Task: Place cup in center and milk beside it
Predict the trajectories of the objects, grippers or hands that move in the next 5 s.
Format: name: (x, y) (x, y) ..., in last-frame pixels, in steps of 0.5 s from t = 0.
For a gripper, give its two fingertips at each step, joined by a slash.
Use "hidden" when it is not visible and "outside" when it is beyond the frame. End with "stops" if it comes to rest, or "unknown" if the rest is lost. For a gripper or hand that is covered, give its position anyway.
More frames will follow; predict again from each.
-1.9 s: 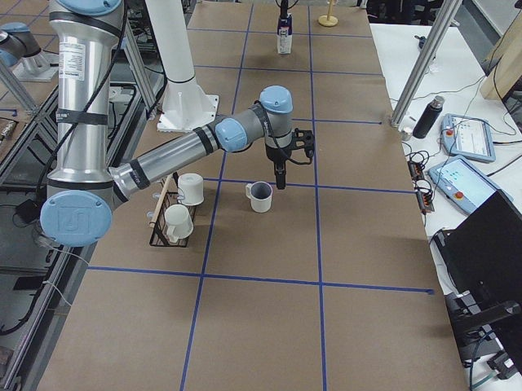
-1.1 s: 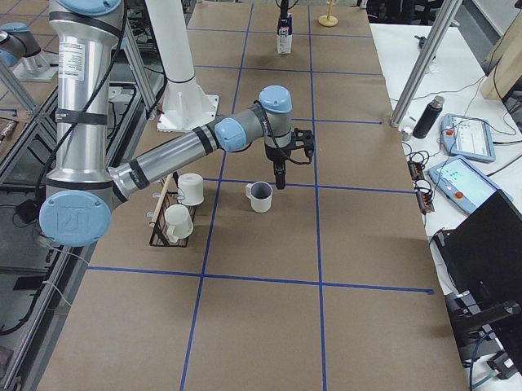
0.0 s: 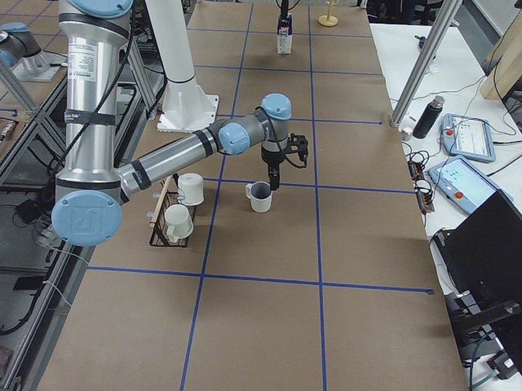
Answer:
white mug: (260, 197) (260, 197) (260, 197) (264, 190) (280, 160) (296, 131) (309, 118) (321, 110) stops
robot's left gripper: (285, 16)/(283, 24) (285, 16)/(284, 24) (285, 16)/(284, 24) (285, 16)/(284, 24) (285, 16)/(284, 24) (286, 14)/(285, 22) (289, 7)/(289, 14) (290, 5)/(290, 13) (288, 1)/(288, 9) (290, 4)/(289, 12) (292, 10)/(292, 17)
robot's right gripper: (271, 169)/(273, 189) (267, 184)/(269, 202) (262, 188)/(263, 205) (261, 195)/(262, 204) (268, 182)/(268, 183) (294, 134)/(294, 135) (313, 111)/(313, 112) (321, 110)/(321, 110) (323, 98)/(322, 107) (315, 102)/(314, 118) (310, 107)/(309, 124)

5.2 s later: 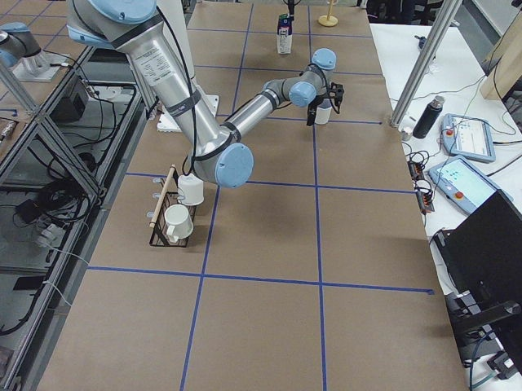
blue and white milk carton: (284, 34) (284, 34) (285, 35) (293, 40) (302, 45) (311, 52) (317, 70) (322, 88) stops
robot's left gripper: (292, 11)/(292, 18) (289, 16)/(289, 23) (286, 17)/(286, 24) (288, 18)/(288, 23) (308, 20)/(309, 25) (320, 47)/(321, 53) (328, 73)/(329, 78) (329, 73)/(330, 81) (316, 44)/(318, 53) (299, 6)/(299, 15) outside/(288, 4)
robot's right gripper: (310, 108)/(309, 125) (310, 109)/(309, 126) (310, 109)/(309, 126) (311, 111)/(310, 128) (289, 133)/(289, 151) (274, 148)/(275, 168) (273, 151)/(274, 170) (273, 152)/(274, 171) (274, 152)/(275, 171) (277, 160)/(279, 180) (282, 162)/(285, 184)

